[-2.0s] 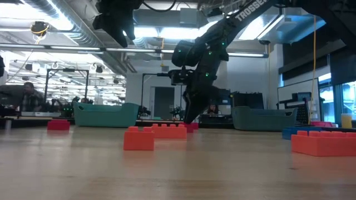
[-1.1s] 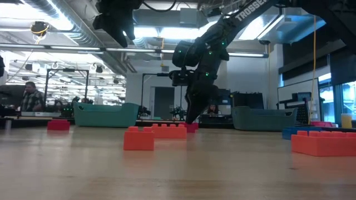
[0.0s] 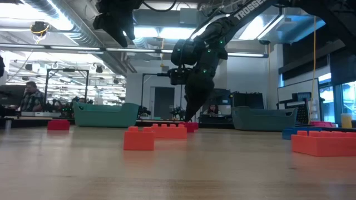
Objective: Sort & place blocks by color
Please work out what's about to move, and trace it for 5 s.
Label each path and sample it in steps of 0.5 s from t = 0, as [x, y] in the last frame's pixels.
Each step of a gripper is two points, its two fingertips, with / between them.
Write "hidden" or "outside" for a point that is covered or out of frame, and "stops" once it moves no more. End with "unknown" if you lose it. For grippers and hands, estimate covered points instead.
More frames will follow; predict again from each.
robot's right gripper: [187, 120]/[186, 120] [189, 119]/[188, 121] [190, 118]/[189, 122] [190, 113]/[189, 114] [192, 113]/[191, 116] [193, 113]/[191, 116] [192, 113]/[189, 116] [194, 119]/[190, 120] [194, 130]/[190, 129] stops

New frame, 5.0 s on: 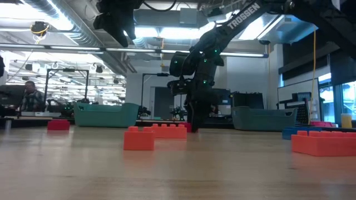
small red brick: [191, 128] [191, 128] [197, 128] [209, 109] [224, 93] [229, 64] [263, 31] hidden hidden hidden hidden
robot's left gripper: [127, 47]/[134, 40] [128, 47]/[134, 40] [128, 46]/[133, 39] [128, 46]/[132, 39] [128, 43]/[130, 36] [126, 44]/[128, 38] [129, 43]/[132, 36] [160, 34]/[160, 25] [177, 31]/[178, 20] [181, 26]/[182, 14] [181, 25]/[182, 14]
robot's right gripper: [193, 131]/[189, 130] [192, 131]/[190, 130] [198, 128]/[197, 130] [211, 108]/[209, 112] [231, 92]/[228, 95] [230, 67]/[228, 71] [257, 25]/[258, 33] outside outside outside outside

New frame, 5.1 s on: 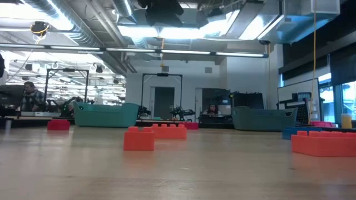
robot's left gripper: [182, 26]/[183, 15] [182, 25]/[183, 14] [182, 25]/[183, 14] [182, 25]/[183, 14] [182, 24]/[183, 13] [182, 25]/[183, 14] [158, 41]/[155, 31] [157, 52]/[156, 49] [167, 84]/[164, 78] [171, 106]/[170, 104] [172, 120]/[171, 120]
robot's right gripper: outside outside outside outside outside outside/[355, 32] [312, 37]/[306, 45] [279, 48]/[279, 53] [271, 29]/[270, 38] [268, 33]/[265, 41] [268, 33]/[265, 41]

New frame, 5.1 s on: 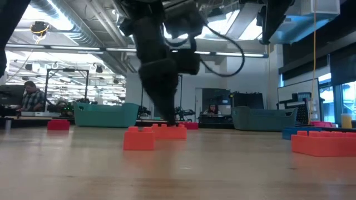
long orange brick: [169, 132] [169, 132] [169, 132] [170, 131] [181, 113] [205, 68] [220, 35] [224, 32] [224, 31] [225, 34] [227, 38]
robot's left gripper: [172, 124]/[172, 125] [168, 137]/[168, 140] [170, 136]/[170, 139] [169, 137]/[170, 139] [185, 118]/[187, 117] [208, 72]/[210, 66] [225, 40]/[225, 28] [229, 36]/[229, 26] [229, 36]/[229, 25] [230, 40]/[230, 29] [233, 40]/[234, 30]
robot's right gripper: [268, 33]/[265, 41] [268, 33]/[265, 41] [268, 33]/[265, 41] [268, 33]/[265, 41] [269, 33]/[264, 41] [273, 34]/[263, 41] [246, 33]/[237, 35] [241, 30]/[232, 32] [239, 29]/[231, 31] [239, 29]/[231, 31] [235, 25]/[227, 27]

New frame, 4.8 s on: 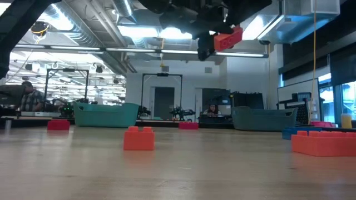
long orange brick: [228, 38] [225, 37] [227, 32] [229, 28] [227, 21] [226, 18] [225, 23] [224, 25] [224, 28] stops
robot's left gripper: [233, 42]/[234, 32] [229, 41]/[230, 30] [230, 36]/[229, 24] [235, 27]/[234, 15] [233, 16]/[231, 2] [232, 23]/[230, 11] [231, 27]/[229, 14] [227, 33]/[226, 21] [229, 33]/[228, 21] [231, 33]/[230, 21] [233, 29]/[232, 17]
robot's right gripper: [234, 25]/[226, 27] [240, 29]/[232, 31] [239, 27]/[230, 29] [236, 26]/[228, 28] [239, 31]/[233, 32] [237, 31]/[236, 32] [239, 31]/[234, 33] [244, 31]/[234, 34] [240, 28]/[230, 30] [237, 25]/[227, 28] [236, 25]/[226, 28]

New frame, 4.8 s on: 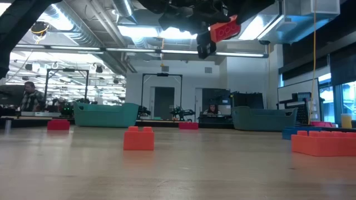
long orange brick: [225, 29] [226, 29] [228, 36] [217, 123] [204, 127] [203, 128] stops
robot's left gripper: [231, 32]/[231, 19] [232, 29]/[231, 17] [233, 38]/[234, 18] [230, 43]/[230, 23] [201, 66]/[203, 48] [191, 82]/[193, 72] [203, 109]/[206, 107] [201, 111]/[206, 111] [202, 117]/[207, 118] [196, 130]/[202, 132] [198, 131]/[203, 133]
robot's right gripper: [237, 24]/[227, 27] [234, 26]/[226, 28] [233, 26]/[226, 28] [233, 30]/[233, 30] [233, 33]/[232, 34] [230, 39]/[229, 40] [235, 39]/[234, 40] [238, 38]/[237, 39] stops

